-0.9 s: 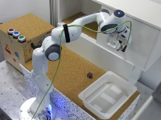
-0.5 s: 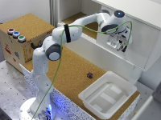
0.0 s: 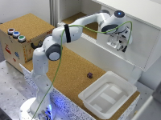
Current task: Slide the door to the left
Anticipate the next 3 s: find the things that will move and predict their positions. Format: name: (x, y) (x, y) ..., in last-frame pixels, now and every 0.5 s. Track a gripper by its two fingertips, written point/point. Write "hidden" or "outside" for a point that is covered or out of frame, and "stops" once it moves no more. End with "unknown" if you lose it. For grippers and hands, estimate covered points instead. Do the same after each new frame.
white sliding cabinet door: (125, 37) (125, 36) (117, 33) (109, 29) (102, 26) (97, 23) (94, 22)
gripper: (123, 43)/(117, 40) (121, 42)/(119, 41) (116, 39)/(114, 38) (108, 35)/(105, 34) (98, 30)/(95, 29) (93, 28)/(91, 27) (86, 24)/(83, 23)

